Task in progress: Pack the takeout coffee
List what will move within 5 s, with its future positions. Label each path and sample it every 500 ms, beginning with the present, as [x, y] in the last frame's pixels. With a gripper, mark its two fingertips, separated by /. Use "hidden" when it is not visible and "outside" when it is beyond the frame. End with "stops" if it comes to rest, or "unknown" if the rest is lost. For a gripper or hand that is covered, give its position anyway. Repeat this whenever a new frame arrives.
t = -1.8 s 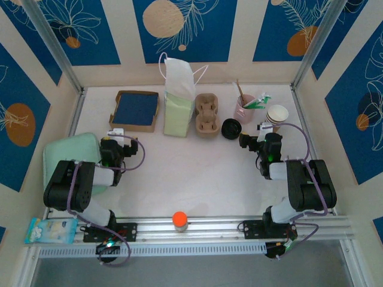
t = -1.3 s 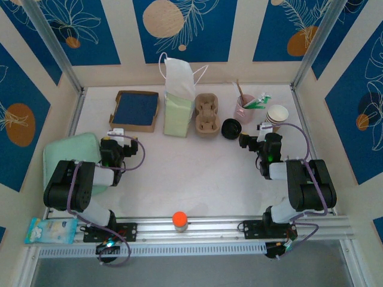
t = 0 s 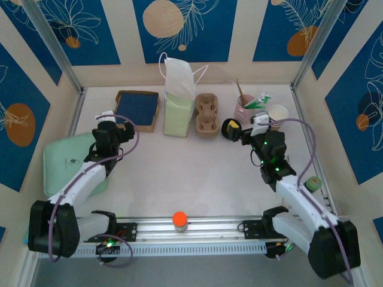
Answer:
brown paper cup: [276, 117] [276, 117] [276, 117] [276, 117] [276, 117] [276, 117] [276, 117] [276, 117] [276, 117] [278, 115] [282, 106]
robot's left gripper: [104, 128]/[126, 123] [124, 140]/[143, 136] [137, 154]/[156, 154] [141, 161]/[160, 162] [144, 163]/[162, 164] [144, 163]/[162, 165] [143, 163]/[162, 165] stops
robot's right gripper: [234, 122]/[256, 117] [257, 133]/[274, 142] [260, 121]/[280, 133] [262, 118]/[280, 132] [274, 111]/[291, 125] [279, 115]/[291, 126] [282, 115]/[290, 123] [282, 118]/[287, 122] [285, 119]/[286, 120] [288, 119]/[288, 119] [292, 112]/[292, 112]

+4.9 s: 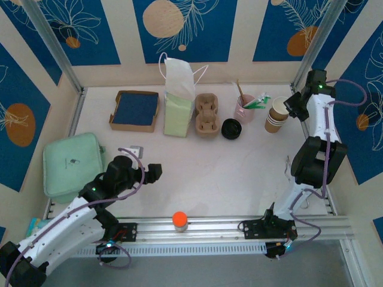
brown paper cup: [281, 109] [286, 97] [261, 105] [243, 125] [225, 146] [208, 167] [205, 168] [203, 169] stops
robot's left gripper: [141, 163]/[159, 165] [141, 164]/[159, 166] [143, 164]/[160, 167] [147, 165]/[165, 168] [149, 164]/[167, 167] [151, 164]/[168, 166] [152, 165]/[170, 167] stops
robot's right gripper: [291, 113]/[291, 113] [297, 104]/[297, 104] [275, 109]/[275, 109] [238, 133]/[238, 133] [225, 157]/[225, 157] [219, 163]/[219, 163] [217, 166]/[217, 166] [214, 167]/[214, 167] [213, 168]/[215, 168] [211, 163]/[218, 163] [229, 138]/[238, 139]

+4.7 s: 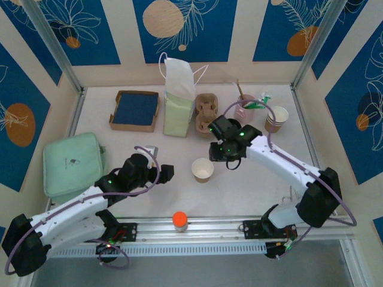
robot's right gripper: [215, 156]/[223, 156] [228, 136]/[239, 136] [227, 127]/[237, 127] [225, 128]/[233, 127] [224, 131]/[231, 130] [225, 130]/[231, 129] [226, 131]/[230, 130] [229, 132]/[231, 131] [231, 129]/[232, 129] [228, 130]/[234, 129] [228, 134]/[233, 133]

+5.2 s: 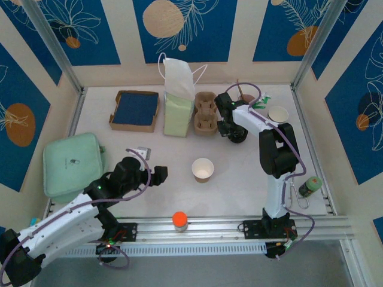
black cup lid: [238, 132] [238, 130] [232, 124] [210, 123] [208, 114] [207, 106] [205, 97] [205, 94] [202, 94] [199, 95] [199, 94]
robot's left gripper: [147, 164]/[165, 168] [147, 164]/[165, 167] [146, 164]/[164, 167] [159, 160]/[173, 162] [188, 131]/[189, 135] [192, 119]/[186, 123] [194, 107]/[184, 110] [194, 105]/[184, 107] [192, 103]/[183, 105] [193, 102]/[185, 104] [194, 101]/[186, 103]
robot's right gripper: [229, 134]/[232, 133] [231, 131]/[232, 131] [226, 125]/[226, 125] [206, 123]/[206, 123] [203, 122]/[203, 122] [209, 120]/[209, 120] [214, 102]/[214, 102] [217, 99]/[217, 99] [212, 97]/[212, 97] [209, 98]/[209, 98] [208, 98]/[208, 98]

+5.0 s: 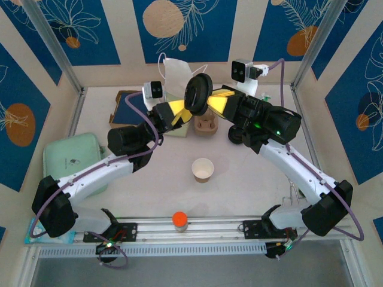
black cup lid: [199, 94] [202, 94] [202, 94] [203, 96] [207, 98] [210, 100] [209, 120] [204, 146] [201, 160] [203, 163] [203, 164]
robot's left gripper: [194, 101]/[186, 103] [192, 101]/[187, 101] [190, 99]/[188, 100] [192, 102]/[190, 102] [193, 103]/[192, 103] [195, 104]/[194, 104] [196, 125]/[195, 125] [191, 149]/[192, 148] [190, 162]/[190, 161] [193, 165]/[193, 164] [192, 167]/[192, 166]
robot's right gripper: [208, 97]/[208, 97] [213, 98]/[213, 98] [214, 99]/[214, 99] [214, 100]/[214, 100] [220, 108]/[217, 104] [227, 112]/[226, 107] [239, 121]/[246, 121] [239, 128]/[247, 130] [241, 131]/[249, 133] [244, 132]/[252, 134] [245, 133]/[253, 135]

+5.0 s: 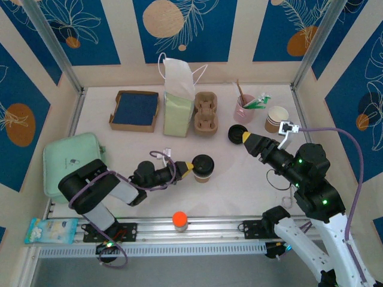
robot's left gripper: [192, 167]/[192, 166] [191, 168]/[192, 167] [191, 169]/[192, 167] [191, 170]/[192, 168] [191, 171]/[192, 169] [191, 172]/[193, 170] [192, 172]/[194, 169] [184, 163]/[191, 160] [184, 163]/[193, 160] [189, 162]/[199, 160] [190, 165]/[199, 164]
robot's right gripper: [245, 133]/[253, 135] [245, 133]/[253, 135] [246, 134]/[254, 137] [246, 135]/[254, 138] [247, 136]/[254, 138] [247, 136]/[254, 138] [247, 137]/[254, 139] [227, 151]/[239, 156] [213, 168]/[228, 171] [210, 168]/[224, 171] [210, 169]/[224, 173]

